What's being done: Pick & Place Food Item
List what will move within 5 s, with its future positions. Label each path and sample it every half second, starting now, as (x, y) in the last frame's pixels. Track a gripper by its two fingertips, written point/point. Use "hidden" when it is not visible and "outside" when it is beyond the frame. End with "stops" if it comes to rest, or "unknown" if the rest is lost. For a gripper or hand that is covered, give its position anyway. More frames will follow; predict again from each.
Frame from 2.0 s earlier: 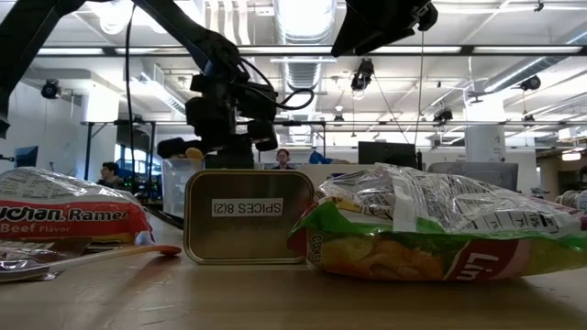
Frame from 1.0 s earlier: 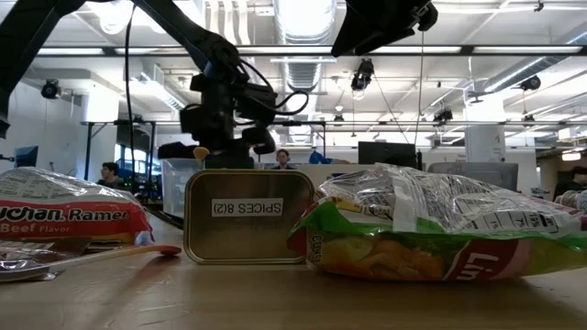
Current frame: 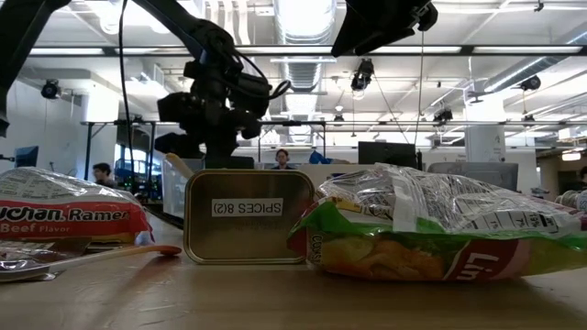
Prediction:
wooden utensil: (202, 184) (201, 184) (199, 183) (199, 183) (204, 183) (215, 183) hidden hidden hidden hidden hidden
robot's left gripper: (207, 182)/(192, 186) (206, 182)/(189, 185) (197, 191)/(179, 194) (199, 193)/(194, 194) (208, 192)/(203, 193) (215, 185)/(209, 186) (223, 196)/(217, 198) (221, 200)/(213, 201) (225, 199)/(204, 203) (234, 173)/(201, 180) (212, 117)/(205, 117)

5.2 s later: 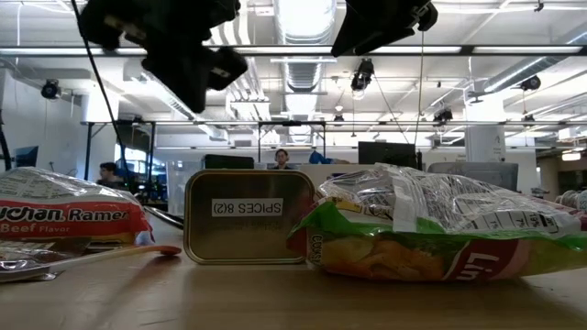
robot's left gripper: (198, 111)/(197, 111) (140, 87)/(137, 85) (166, 65)/(165, 63) (188, 50)/(187, 47) (197, 51)/(196, 48) (175, 97)/(175, 95) (111, 133)/(111, 133) (112, 133)/(112, 133) (58, 156)/(54, 154) (58, 145)/(52, 140) (21, 146)/outside

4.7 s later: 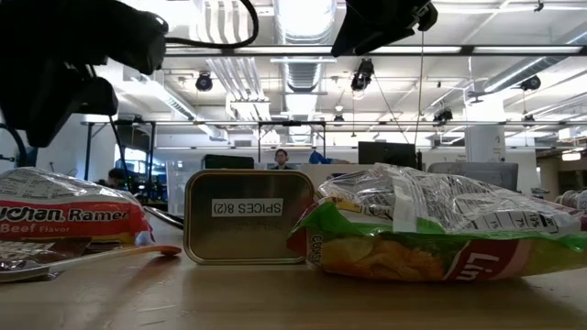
red beef ramen packet: (57, 211) (57, 211) (57, 211) (51, 212) (51, 202) (54, 188) (56, 174) (78, 152) (104, 127) (131, 103) (154, 57)
robot's left gripper: (39, 147)/(16, 129) (12, 125)/outside outside outside outside outside outside (85, 19)/(85, 19) (133, 36)/(133, 36) (140, 20)/(140, 20) outside
robot's right gripper: (334, 55)/(356, 53) (334, 55)/(356, 54) (334, 55)/(356, 53) (334, 55)/(356, 53) (334, 55)/(356, 53) (334, 55)/(356, 53) (334, 55)/(356, 53) (334, 55)/(356, 53) (315, 41)/(335, 53) outside/(275, 23) outside/(250, 27)

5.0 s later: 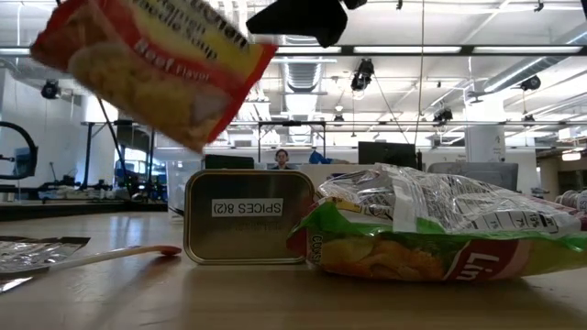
red beef ramen packet: (154, 57) (176, 7) hidden hidden hidden hidden (295, 58) (337, 112) (360, 150) (354, 163) (347, 167)
robot's right gripper: outside/(250, 27) outside/(243, 12) outside outside outside outside (319, 37)/(319, 37) (352, 94)/(351, 94) (368, 133)/(368, 133) (353, 151)/(353, 151) (351, 151)/(344, 145)

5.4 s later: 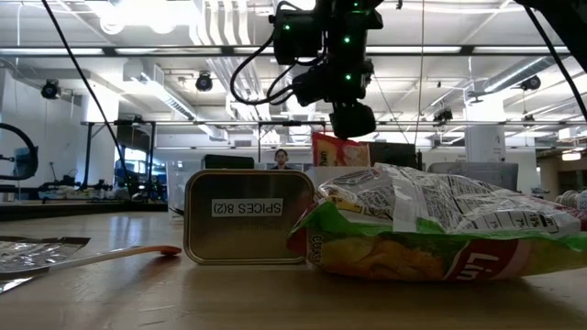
robot's right gripper: (344, 137)/(340, 125) (331, 144)/(331, 132) (337, 155)/(337, 143) (331, 153)/(333, 143) (335, 117)/(340, 116) (405, 97)/(409, 99) (481, 101)/(490, 102) (566, 147)/(570, 139) (574, 187)/(578, 180) outside (567, 222)/(577, 205)

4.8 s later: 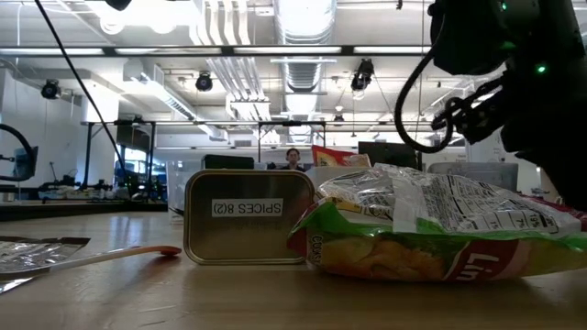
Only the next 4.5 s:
small wrapped snack: (580, 207) (580, 207) (580, 207) (580, 207) (553, 191) (424, 118) hidden hidden hidden hidden
robot's right gripper: (585, 218)/outside (574, 230)/(585, 210) (572, 230)/(585, 213) (577, 226)/(585, 217) (543, 209)/(553, 202) (388, 122)/(401, 129) outside outside outside outside

